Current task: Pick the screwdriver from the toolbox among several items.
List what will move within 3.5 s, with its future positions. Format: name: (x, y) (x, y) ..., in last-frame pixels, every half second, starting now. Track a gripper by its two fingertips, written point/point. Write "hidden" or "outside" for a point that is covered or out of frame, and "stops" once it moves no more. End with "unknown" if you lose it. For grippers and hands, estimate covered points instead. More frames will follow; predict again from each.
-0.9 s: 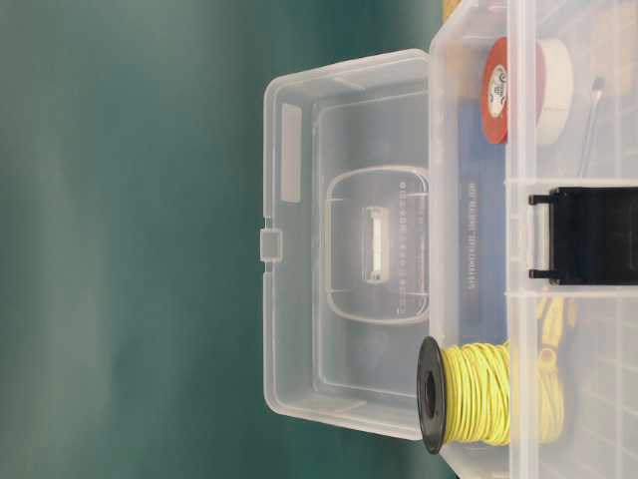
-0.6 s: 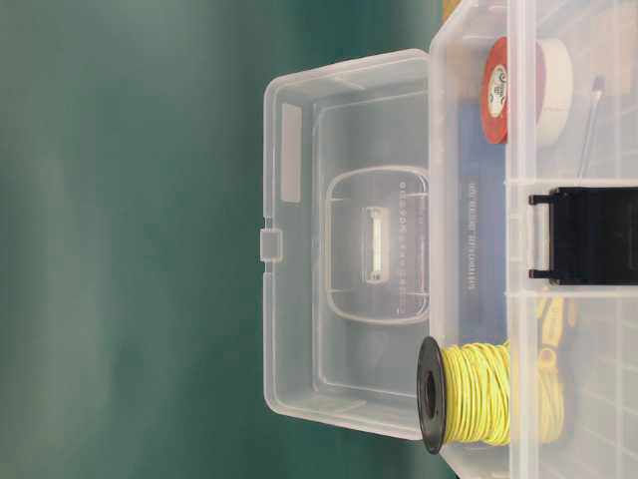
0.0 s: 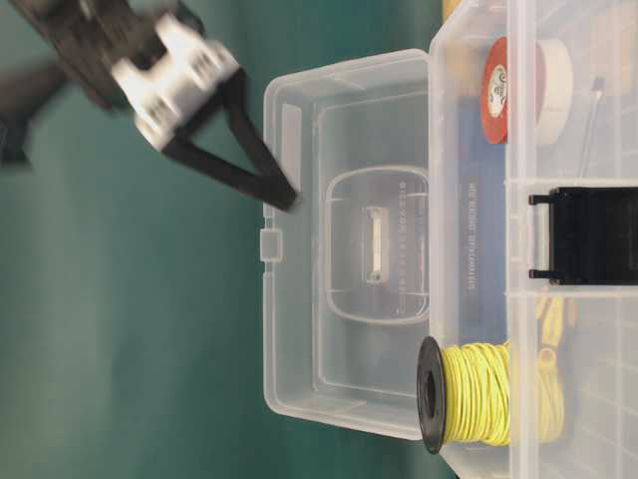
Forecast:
yellow-handled screwdriver: (568, 235) (568, 235) (558, 235) (433, 217) (492, 253) hidden hidden hidden
robot gripper: (293, 209)/(299, 202) (511, 286)/(515, 277) (565, 289)/(567, 278) (442, 271)/(446, 260) (509, 330)/(516, 313) (502, 333)/(510, 315) (437, 294)/(447, 279) (373, 255)/(383, 242)

